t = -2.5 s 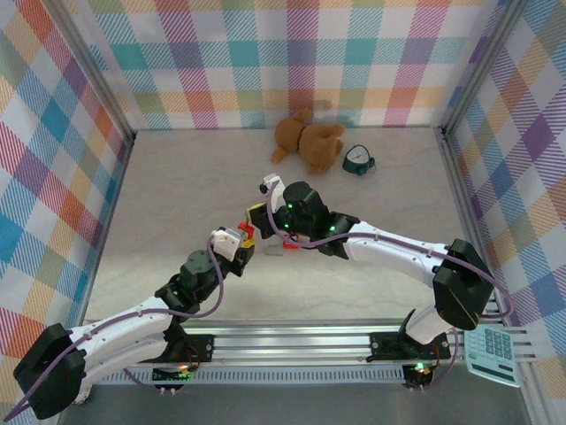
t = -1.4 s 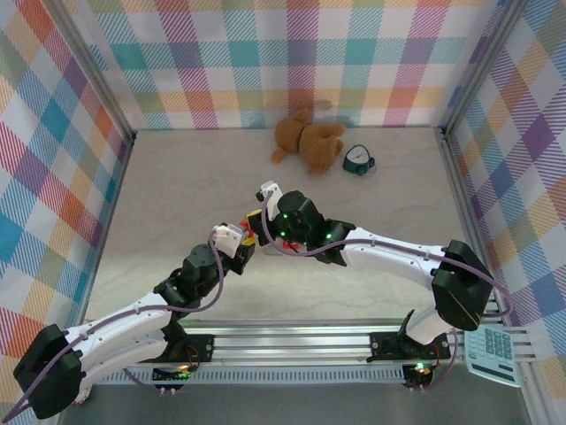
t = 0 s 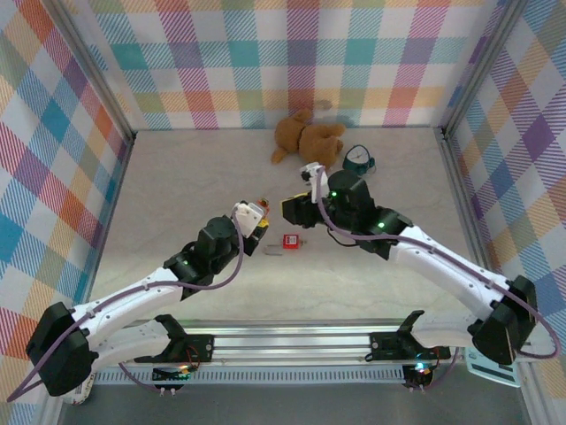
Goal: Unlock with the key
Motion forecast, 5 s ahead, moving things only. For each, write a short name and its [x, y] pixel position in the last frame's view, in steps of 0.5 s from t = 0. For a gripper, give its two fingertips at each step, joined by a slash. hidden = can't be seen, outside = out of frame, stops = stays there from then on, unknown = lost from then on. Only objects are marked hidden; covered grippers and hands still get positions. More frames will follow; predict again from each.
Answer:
red padlock with key: [260, 208] [269, 205] [279, 219] [282, 222] [283, 223] [285, 221] [288, 217] stops
robot's left gripper: [253, 211]/[263, 219] [271, 198]/[278, 208] [276, 216]/[278, 223] [277, 216]/[278, 222] [279, 218]/[281, 224] [279, 217]/[280, 224] [285, 211]/[286, 217] stops
robot's right gripper: [281, 205]/[289, 201] [311, 194]/[322, 194] [302, 214]/[310, 212] [299, 225]/[307, 222] [298, 220]/[307, 218] [300, 216]/[314, 216] [295, 213]/[303, 227] [293, 214]/[296, 220] [293, 214]/[296, 221] [292, 211]/[295, 220] [293, 208]/[297, 218]

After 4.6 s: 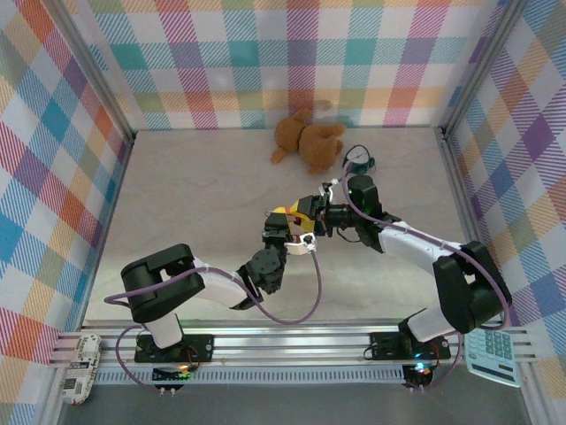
red padlock with key: [287, 215] [288, 215] [288, 215] [288, 214] [288, 213] [289, 210] [294, 207] [305, 205] [307, 209] [304, 215] [303, 217]
robot's left gripper: [283, 210]/[286, 216] [285, 210]/[287, 217] [284, 210]/[286, 216] [284, 209]/[286, 215] [284, 208]/[287, 214] [285, 207]/[290, 220] [279, 213]/[286, 227] [261, 177]/[275, 198] [284, 207]/[289, 224] [287, 208]/[291, 221] [289, 216]/[289, 217]
robot's right gripper: [292, 210]/[295, 220] [293, 208]/[297, 217] [291, 208]/[295, 218] [291, 208]/[294, 216] [290, 209]/[294, 215] [292, 208]/[295, 214] [300, 201]/[303, 207] [313, 198]/[317, 203] [313, 205]/[317, 209] [309, 211]/[313, 215] [309, 211]/[313, 215]

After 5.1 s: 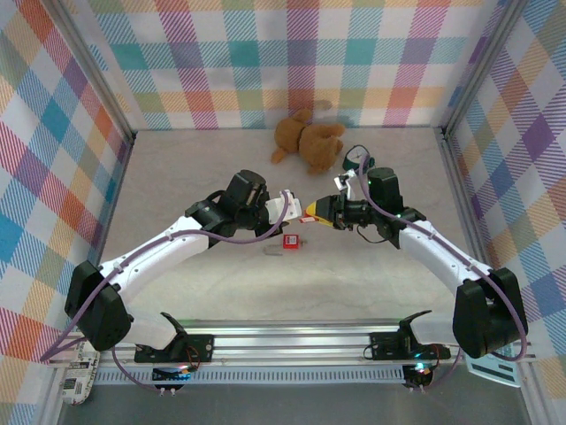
red padlock with key: [303, 217] [303, 216] [303, 215] [302, 219] [300, 221] [296, 222] [289, 222] [283, 221] [277, 221] [274, 219] [270, 211]
robot's left gripper: [288, 217]/[288, 217] [282, 217]/[282, 218] [268, 204]/[276, 227] [294, 208]/[300, 235] [294, 215]/[298, 233] [294, 222]/[296, 229] [278, 224]/[281, 230] [267, 221]/[269, 225] [269, 215]/[271, 219] [271, 215]/[273, 219] [269, 212]/[275, 228]
robot's right gripper: [309, 211]/[313, 215] [310, 211]/[313, 214] [310, 210]/[313, 214] [302, 217]/[306, 220] [300, 219]/[304, 222] [297, 221]/[301, 224] [287, 211]/[296, 216] [281, 207]/[294, 220] [273, 212]/[283, 222] [273, 214]/[278, 220] [273, 211]/[276, 215]

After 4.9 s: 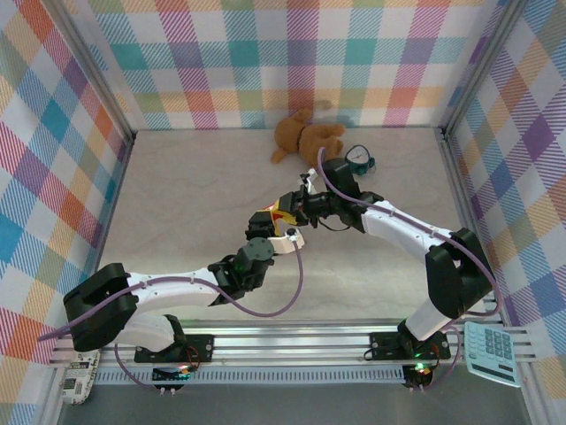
red padlock with key: [272, 214] [261, 198] [241, 223] [236, 221] [239, 220] [241, 219] [247, 221] stops
robot's left gripper: [270, 211]/[274, 220] [219, 203]/[247, 221] [145, 226]/[180, 226] [152, 233]/[185, 231] [155, 237]/[187, 235] [152, 239]/[185, 236] [156, 239]/[188, 237] [157, 236]/[196, 234] [170, 229]/[209, 227] [157, 217]/[192, 213] [175, 218]/[204, 214]
robot's right gripper: [273, 211]/[276, 215] [266, 195]/[269, 198] [242, 221]/[246, 223] [238, 216]/[242, 218] [240, 214]/[244, 216] [246, 215]/[249, 217] [248, 214]/[258, 219] [273, 206]/[293, 211] [300, 206]/[330, 192] [370, 225]/[402, 219] [379, 210]/[409, 211]

